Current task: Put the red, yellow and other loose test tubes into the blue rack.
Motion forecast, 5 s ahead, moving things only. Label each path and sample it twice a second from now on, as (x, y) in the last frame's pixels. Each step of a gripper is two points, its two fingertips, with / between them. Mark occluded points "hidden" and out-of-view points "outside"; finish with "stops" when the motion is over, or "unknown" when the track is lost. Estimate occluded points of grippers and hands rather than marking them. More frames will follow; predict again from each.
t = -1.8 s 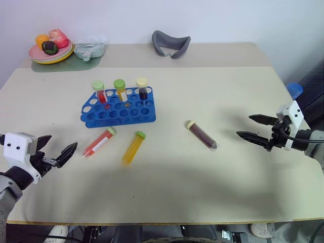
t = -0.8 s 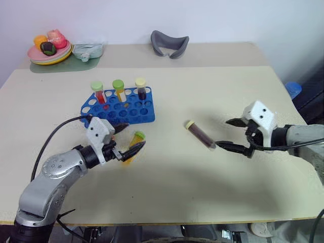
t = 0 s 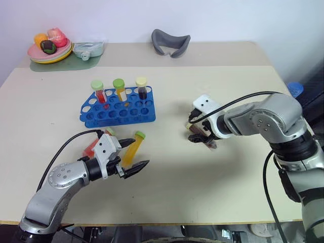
dark brown test tube with cream cap: (201, 135) (201, 135) (200, 137) (170, 107) (143, 89) (139, 95) (140, 98) (143, 104) (142, 104) (144, 103) (146, 103)
left gripper: (136, 140)/(149, 160) (135, 144)/(148, 165) (135, 144)/(148, 165) (120, 136)/(135, 153) (108, 123)/(127, 136) (107, 117)/(128, 129) (109, 118)/(130, 130) (110, 116)/(131, 128) (118, 129)/(136, 142) (125, 137)/(141, 148) (125, 139)/(138, 146)
right gripper: (188, 138)/(204, 123) (185, 137)/(201, 125) (187, 134)/(198, 126) (159, 102)/(171, 95) (132, 82)/(146, 76) (129, 88)/(143, 85) (132, 93)/(145, 89) (135, 77)/(156, 63) (164, 130)/(172, 107) (175, 154)/(177, 126) (172, 157)/(175, 128)

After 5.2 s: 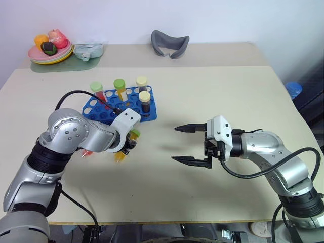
yellow test tube with green cap: (127, 145) (124, 126) (120, 102) (122, 90) (124, 98) (126, 100) (125, 103) (125, 106) stops
red test tube with pale green cap: (99, 142) (99, 142) (99, 142) (99, 142) hidden (99, 142) (99, 142) (99, 142) (99, 142) (99, 140) (95, 128)
left gripper: (124, 139)/(135, 144) (120, 119)/(133, 125) (116, 94)/(130, 101) (115, 83)/(129, 85) (117, 91)/(131, 92) (119, 94)/(133, 96) (100, 110)/(117, 119) (81, 127)/(102, 142) (92, 132)/(108, 146) (96, 133)/(108, 140) (92, 122)/(104, 128)
right gripper: (171, 157)/(174, 129) (171, 156)/(175, 128) (171, 153)/(177, 127) (169, 141)/(181, 119) (170, 140)/(181, 119) (170, 140)/(181, 119) (168, 142)/(179, 120) (167, 144)/(176, 121) (165, 146)/(175, 123) stops

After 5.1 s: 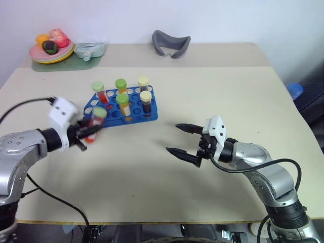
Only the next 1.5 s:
red test tube with pale green cap: (94, 126) (92, 102) (100, 100) (98, 106)
left gripper: (91, 120)/(103, 126) (86, 97)/(100, 99) (92, 95)/(107, 96) (85, 99)/(108, 103)
right gripper: (166, 148)/(175, 126) (163, 143)/(173, 121) stops

